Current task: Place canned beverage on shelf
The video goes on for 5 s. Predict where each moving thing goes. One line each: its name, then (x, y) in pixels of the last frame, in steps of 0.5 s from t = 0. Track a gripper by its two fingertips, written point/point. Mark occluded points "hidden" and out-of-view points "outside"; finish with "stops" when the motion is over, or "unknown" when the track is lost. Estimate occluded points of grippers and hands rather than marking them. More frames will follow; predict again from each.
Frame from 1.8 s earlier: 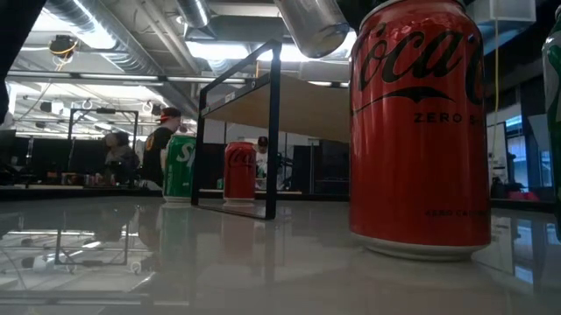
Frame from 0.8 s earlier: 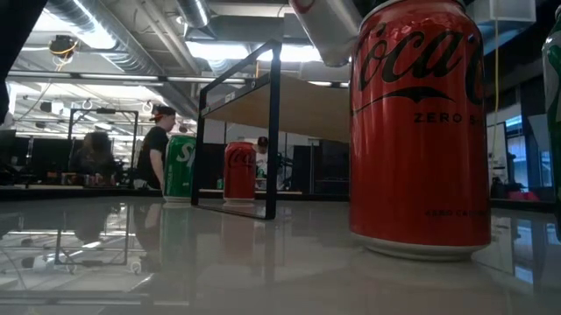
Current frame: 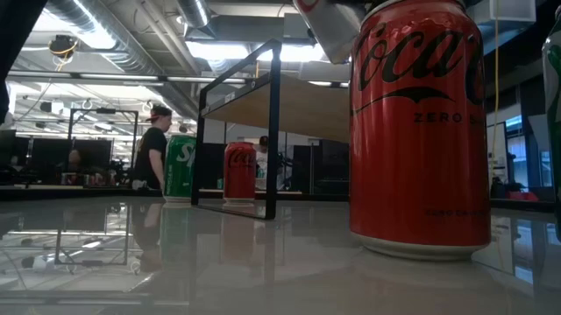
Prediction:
silver Diet Coke can: (331, 16) (338, 13) (364, 10) (379, 9) hidden hidden hidden hidden hidden hidden hidden
robot's left gripper: (315, 7)/outside outside outside outside (314, 45)/(319, 13) (328, 46)/(330, 16) stops
robot's right gripper: outside/(309, 29) outside/(313, 24) outside outside (395, 12)/(389, 33) (399, 55)/(397, 73) (394, 74)/(397, 87) (388, 84)/(393, 96) stops

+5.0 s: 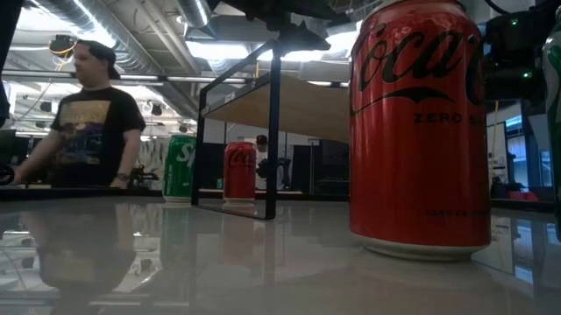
robot's left gripper: (330, 47)/(334, 18) (330, 47)/(334, 18) (330, 47)/(334, 18) (330, 47)/(334, 19) (330, 47)/(334, 19) (326, 54)/(333, 27) (310, 71)/(319, 51) (271, 102)/(282, 91) (260, 115)/(269, 107) (251, 136)/(258, 127) (247, 146)/(254, 139)
robot's right gripper: (388, 87)/(392, 100) (387, 86)/(393, 101) (388, 82)/(393, 98) (387, 68)/(392, 85) (385, 52)/(390, 70) (385, 27)/(390, 47) outside/(387, 12) outside/(383, 18) outside/(375, 22) outside outside

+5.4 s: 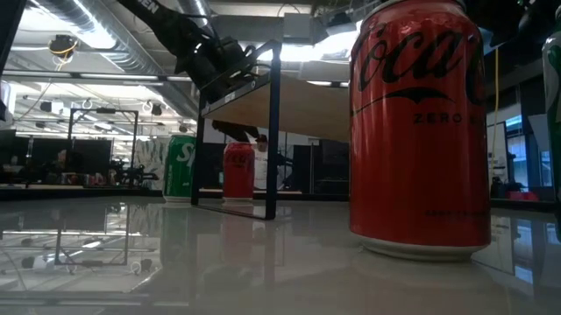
red Coca-Cola Zero can: (238, 172) (238, 172) (238, 172) (240, 173) (242, 173) (242, 173) (244, 152) (255, 99) (275, 42) (305, 52) (325, 65)
robot's left gripper: (250, 144)/(257, 136) (249, 133)/(258, 128) (242, 144)/(251, 139) (236, 156)/(244, 153) (239, 154)/(249, 153) (241, 154)/(249, 152) (241, 138)/(249, 135) (238, 85)/(246, 79) (263, 30)/(270, 19) (300, 25)/(308, 11) (316, 55)/(327, 42)

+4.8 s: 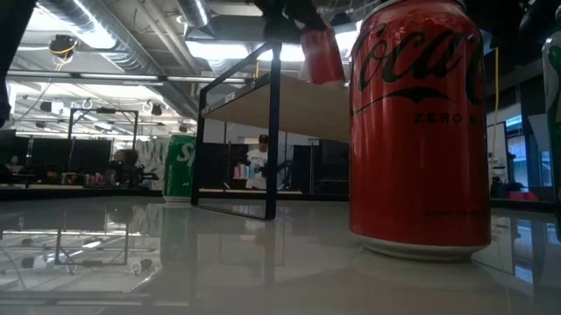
red Coca-Cola Zero can: (323, 58) (328, 76) (330, 84) (331, 86) stops
robot's left gripper: (311, 43)/(321, 29) (322, 66)/(333, 55) (319, 72)/(331, 61) (321, 79)/(333, 68) (321, 79)/(334, 67) (320, 80)/(334, 67) (320, 80)/(334, 67) (320, 80)/(334, 67) (321, 80)/(335, 67) (320, 81)/(337, 65) (316, 58)/(331, 41)

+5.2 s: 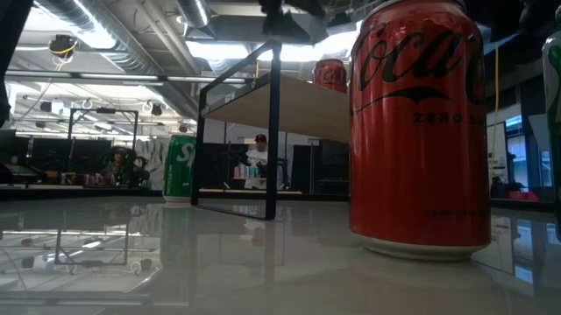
robot's left gripper: (311, 39)/(325, 18) outside outside (252, 6)/outside outside outside outside outside outside outside outside
robot's right gripper: outside outside outside outside outside outside outside outside/(385, 46) outside/(351, 50) outside/(359, 58) (457, 14)/(356, 70)

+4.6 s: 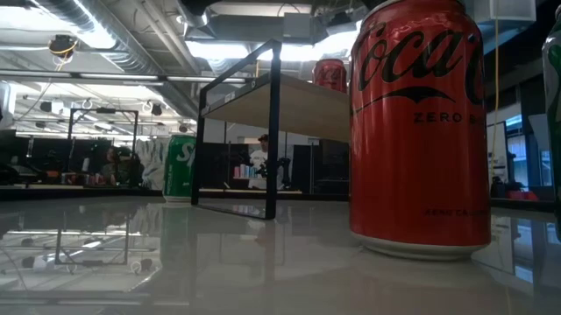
red Coca-Cola Zero can: (419, 128) (419, 128) (419, 128) (419, 128) (423, 117) (380, 68) (381, 28) (408, 7) (401, 2) (392, 1) (386, 0)
robot's right gripper: outside/(359, 60) (454, 19)/(354, 73) (450, 54)/(351, 92) (437, 63)/(361, 91) (438, 50)/(364, 81) outside/(343, 39) outside outside outside outside outside

